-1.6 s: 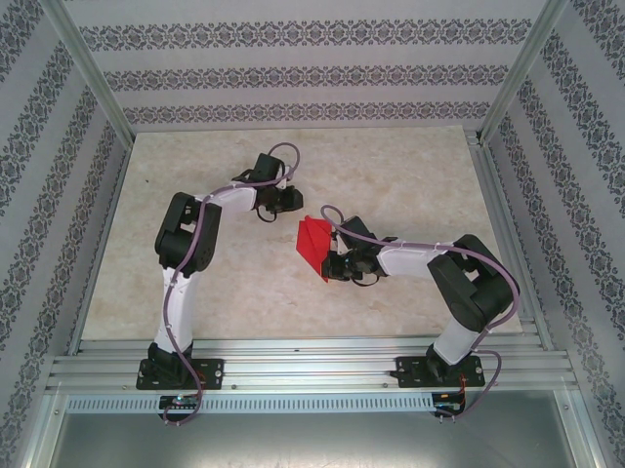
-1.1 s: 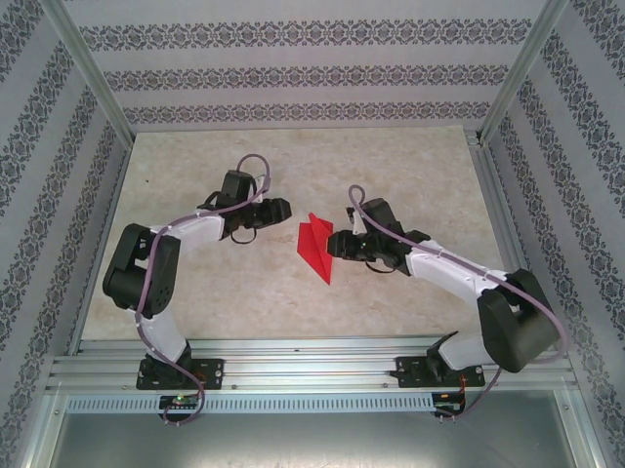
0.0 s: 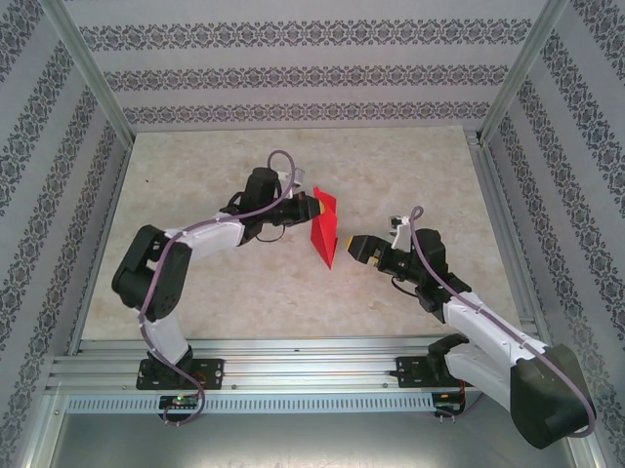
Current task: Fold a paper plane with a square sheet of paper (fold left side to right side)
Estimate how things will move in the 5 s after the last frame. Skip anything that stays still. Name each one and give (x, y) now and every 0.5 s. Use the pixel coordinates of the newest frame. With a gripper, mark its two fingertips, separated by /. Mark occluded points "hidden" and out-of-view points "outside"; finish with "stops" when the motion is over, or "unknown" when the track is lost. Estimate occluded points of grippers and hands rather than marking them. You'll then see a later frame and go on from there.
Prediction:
red paper sheet: (324, 224) (323, 215) (323, 206) (328, 206) (328, 229) (323, 252) (321, 256) (321, 256) (322, 258) stops
robot's left gripper: (323, 211)/(324, 211) (321, 184)/(322, 184) (322, 184)/(324, 183) (321, 185)/(325, 183) (233, 181)/(258, 174) (186, 216)/(218, 201) (202, 223)/(231, 210) (275, 252)/(295, 244) (307, 248)/(316, 244) (315, 249)/(315, 248) (317, 248)/(317, 248)
robot's right gripper: (347, 242)/(363, 250) (323, 239)/(332, 242) (319, 233)/(321, 235) (328, 233)/(329, 234) (342, 247)/(342, 247) (337, 267)/(338, 266) (308, 290)/(326, 274) (344, 257)/(368, 257) (358, 258)/(370, 262) (342, 252)/(353, 256) (334, 249)/(340, 252)

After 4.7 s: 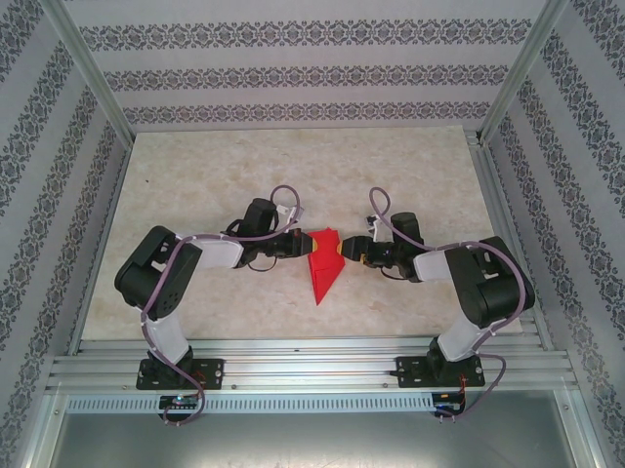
robot's left gripper: (316, 248)/(317, 248) (317, 248)/(317, 248) (294, 242)/(309, 243) (308, 278)/(327, 287) (317, 285)/(337, 296) (314, 289)/(330, 297) (316, 288)/(330, 295) (320, 287)/(335, 296) (319, 291)/(327, 296) (323, 293)/(326, 294) (324, 288)/(327, 289)
robot's right gripper: (337, 249)/(346, 253) (333, 249)/(337, 251) (337, 251)/(337, 251) (338, 254)/(338, 254) (339, 256)/(339, 256) (338, 258)/(338, 258) (340, 258)/(340, 258) (340, 259)/(340, 259) (341, 259)/(341, 259) (340, 254)/(347, 257) (349, 254)/(362, 261)

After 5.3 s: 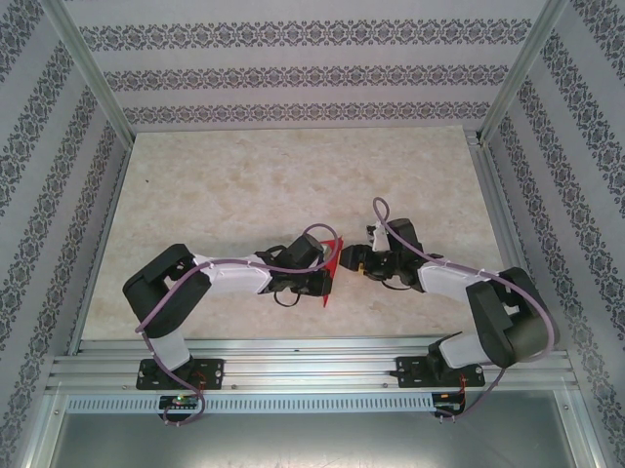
robot's left gripper: (327, 288)/(329, 288) (329, 286)/(330, 286) (328, 288)/(332, 287) (319, 283)/(329, 282) (308, 263)/(317, 260) (319, 263)/(326, 261) (326, 258)/(326, 258) stops
robot's right gripper: (337, 260)/(351, 267) (329, 264)/(340, 269) (329, 264)/(336, 268) (328, 264)/(336, 268) (328, 264)/(336, 268) (329, 264)/(336, 268) (328, 264)/(336, 268) (329, 265)/(339, 270) (329, 266)/(337, 270) (325, 268)/(329, 270) (321, 270)/(324, 271)

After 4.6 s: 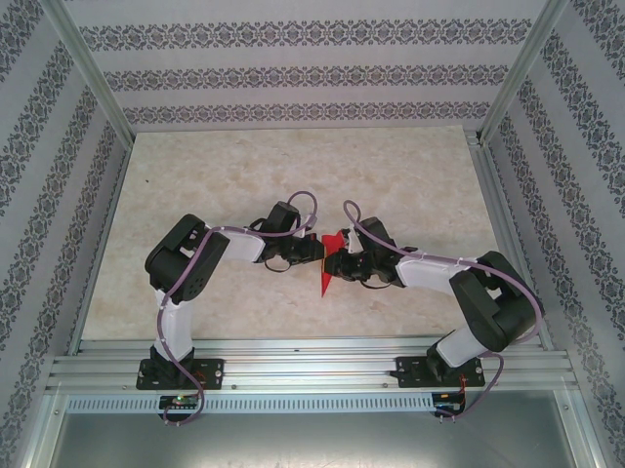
robot's left gripper: (325, 256)/(326, 256) (326, 256)/(327, 256) (328, 254)/(328, 254) (328, 254)/(328, 254) (293, 241)/(300, 238) (301, 282)/(303, 282) (321, 289)/(322, 289) stops
robot's right gripper: (323, 270)/(326, 271) (320, 270)/(323, 271) (317, 271)/(320, 272) (317, 271)/(320, 272) (317, 272)/(320, 273) (317, 271)/(319, 273) (317, 271)/(319, 273) (316, 271)/(319, 273) (316, 271)/(319, 272) (333, 255)/(336, 256) (326, 275)/(328, 276)

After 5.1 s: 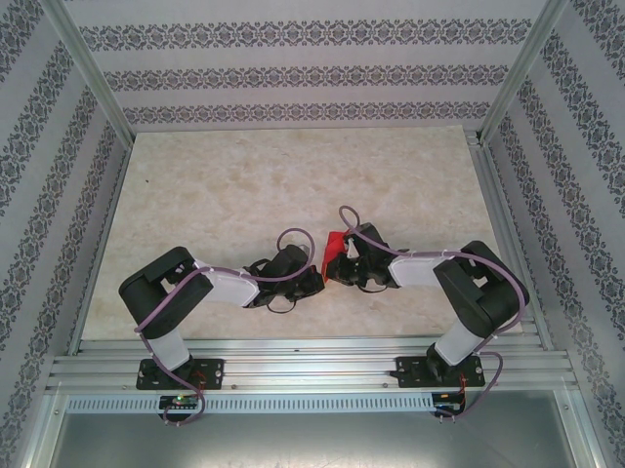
robot's left gripper: (322, 286)/(322, 286) (323, 285)/(323, 285) (323, 285)/(324, 285) (323, 285)/(324, 285) (324, 285)/(324, 285) (324, 285)/(324, 285) (324, 285)/(324, 285) (323, 285)/(324, 285) (323, 285)/(324, 285) (317, 289)/(319, 288) (273, 261)/(282, 258)
robot's right gripper: (325, 275)/(327, 276) (330, 263)/(331, 264) (334, 254)/(336, 255) (347, 239)/(349, 240) (361, 224)/(363, 224) (339, 243)/(342, 244) (332, 251)/(335, 252) (350, 235)/(353, 236) (361, 227)/(366, 228) (347, 236)/(360, 239) (327, 259)/(354, 262)

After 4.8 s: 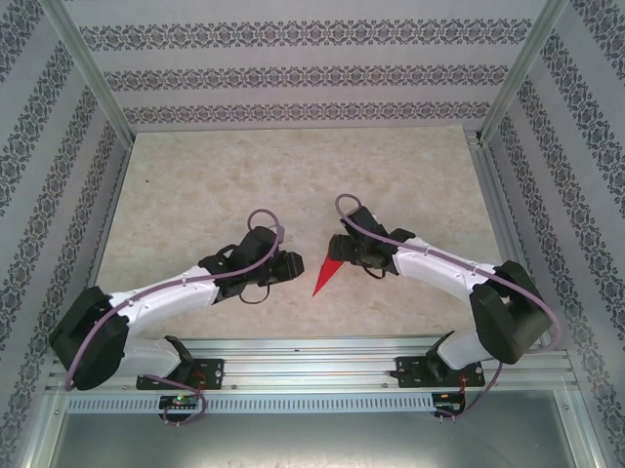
red paper sheet: (334, 258) (334, 258) (334, 258) (334, 258) (329, 250) (328, 248) (331, 255) (331, 255) (336, 255) (343, 254) (347, 254)
robot's left gripper: (294, 269)/(302, 267) (265, 264)/(275, 261) (263, 262)/(273, 260) (253, 263)/(275, 258) (249, 261)/(274, 256) (240, 254)/(270, 248) (228, 253)/(261, 247) (223, 256)/(257, 250) stops
robot's right gripper: (336, 251)/(361, 254) (340, 262)/(355, 264) (364, 252)/(369, 253) (333, 260)/(352, 265) (346, 254)/(346, 254) (338, 243)/(339, 244) (331, 253)/(347, 249) (320, 273)/(336, 266) (327, 275)/(342, 269) (335, 272)/(346, 267) (339, 267)/(351, 264)

